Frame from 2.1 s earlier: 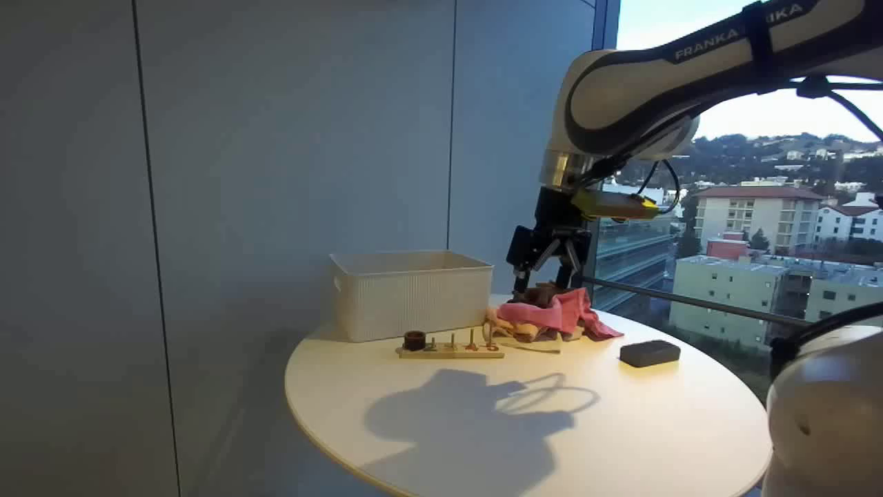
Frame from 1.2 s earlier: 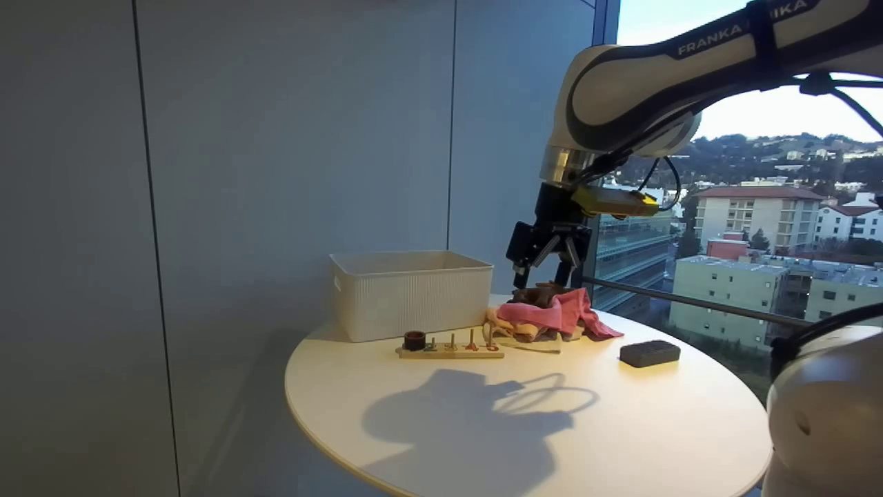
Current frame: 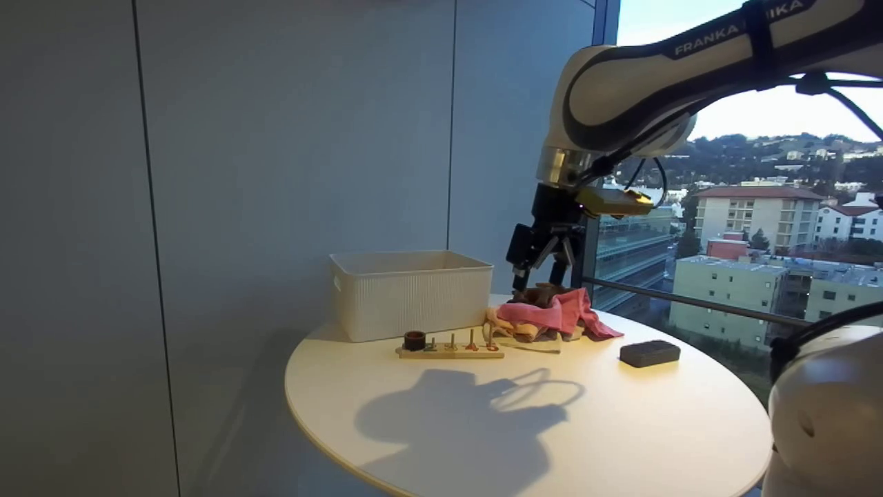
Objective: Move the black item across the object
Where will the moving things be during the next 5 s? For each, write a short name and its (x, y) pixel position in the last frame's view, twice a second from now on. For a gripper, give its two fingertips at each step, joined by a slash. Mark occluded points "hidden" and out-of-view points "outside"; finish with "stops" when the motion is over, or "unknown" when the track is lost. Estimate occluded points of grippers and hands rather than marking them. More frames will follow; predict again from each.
gripper: (554, 283)/(520, 290) (519, 268)/(501, 279) (515, 271)/(498, 283) (505, 277)/(488, 289) (469, 294)/(449, 308) (445, 302)/(426, 318) (430, 309)/(411, 325) (426, 320)/(406, 333) (426, 326)/(401, 338) (421, 339)/(398, 349) (417, 346)/(402, 352)

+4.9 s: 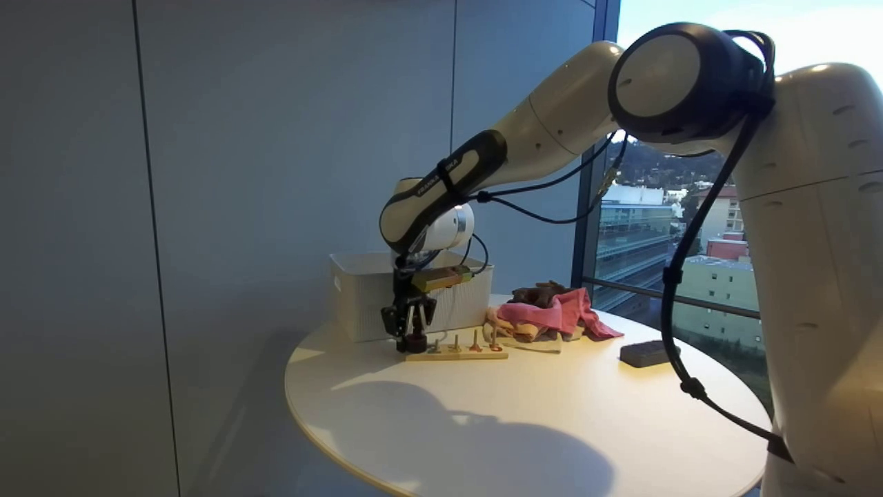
black ring: (415, 342) (419, 326) (422, 310) (434, 320) (442, 333) (442, 339) (438, 345) (436, 348) (436, 348) (437, 342) (438, 332)
gripper: (417, 345)/(403, 350) (418, 343)/(404, 348) (422, 312)/(408, 317) (434, 321)/(420, 326) (448, 338)/(434, 344) (443, 341)/(428, 347) (449, 335)/(420, 345) (450, 326)/(420, 336) (450, 330)/(421, 342) (446, 341)/(430, 348) (445, 341)/(431, 347)

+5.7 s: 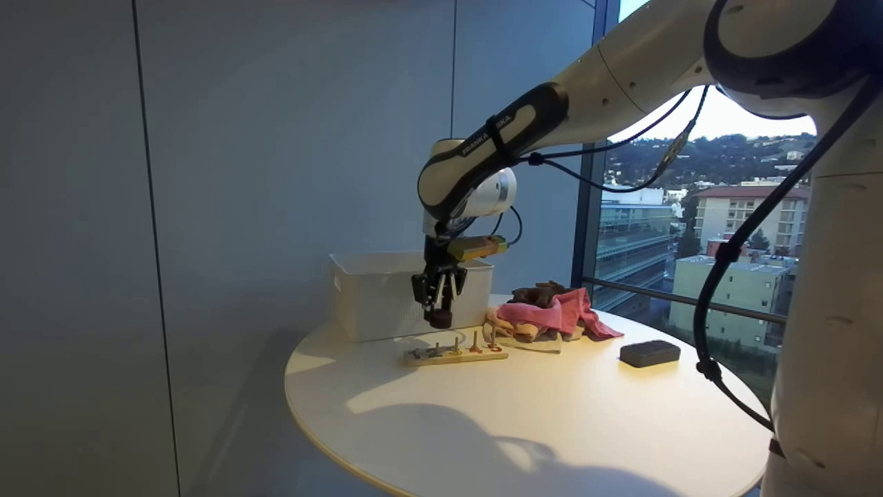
black ring: (440, 319) (448, 324) (456, 331) (461, 345) (461, 345) (461, 345) (461, 345) (459, 344) (456, 340) stops
gripper: (445, 314)/(431, 320) (454, 315)/(437, 320) (463, 325)/(446, 330) (468, 329)/(443, 335) (472, 327)/(440, 336) (476, 328)/(452, 341) (477, 328)/(464, 344) (467, 339)/(460, 355) (461, 334)/(454, 349) (458, 340)/(454, 346) (455, 340)/(454, 342)

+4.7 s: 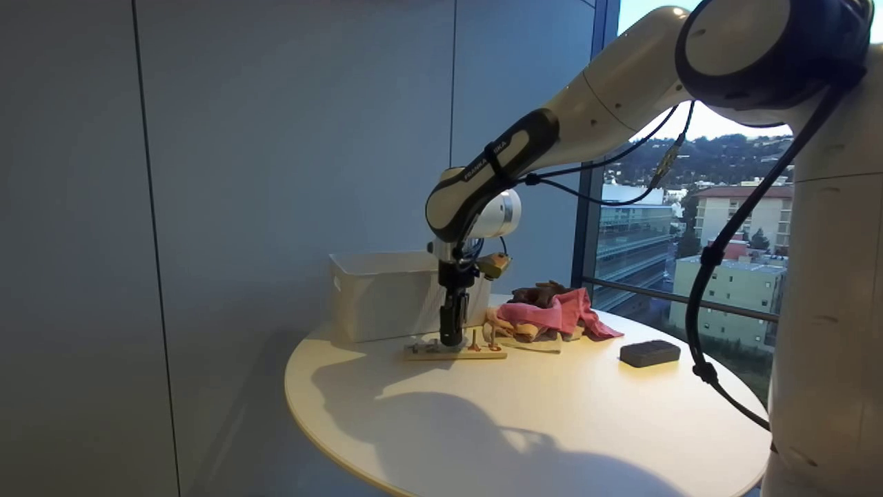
black ring: (451, 335) (452, 340) (452, 344) (451, 344) (451, 344) (451, 339) (450, 331) (450, 321) (459, 318) (470, 323) (473, 342)
gripper: (457, 341)/(455, 343) (454, 338)/(453, 340) (462, 330)/(452, 339) (467, 326)/(450, 341) (466, 335)/(448, 351) (458, 344)/(448, 354) (457, 341)/(447, 350) (458, 320)/(447, 329) (469, 317)/(456, 325) (482, 323)/(468, 331) (488, 322)/(466, 334)

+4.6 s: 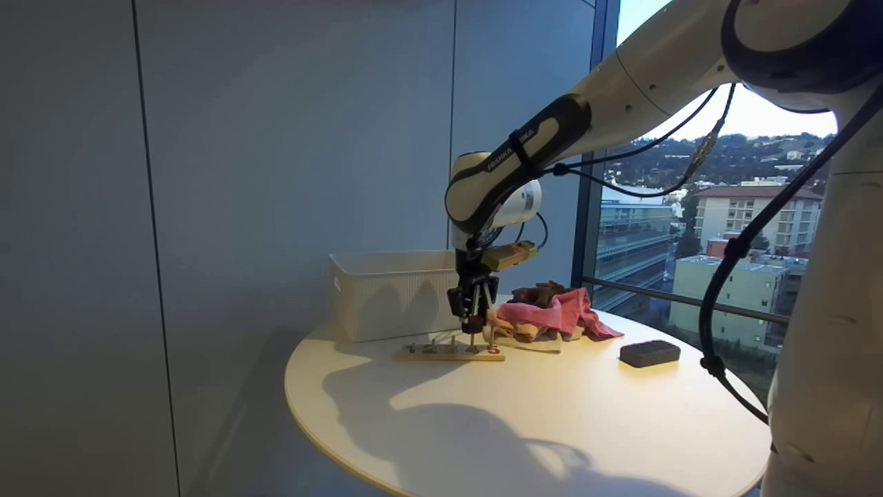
black ring: (472, 324) (473, 342) (473, 342) (473, 342) (472, 342) (472, 339) (473, 315) (489, 311) (492, 334) (494, 347) (494, 347)
gripper: (482, 325)/(469, 332) (489, 321)/(465, 334) (489, 325)/(465, 339) (486, 331)/(464, 346) (478, 338)/(465, 348) (476, 336)/(466, 345) (475, 311)/(463, 319) (497, 307)/(483, 315) (503, 325)/(488, 334) (506, 321)/(480, 336) (510, 292)/(477, 301)

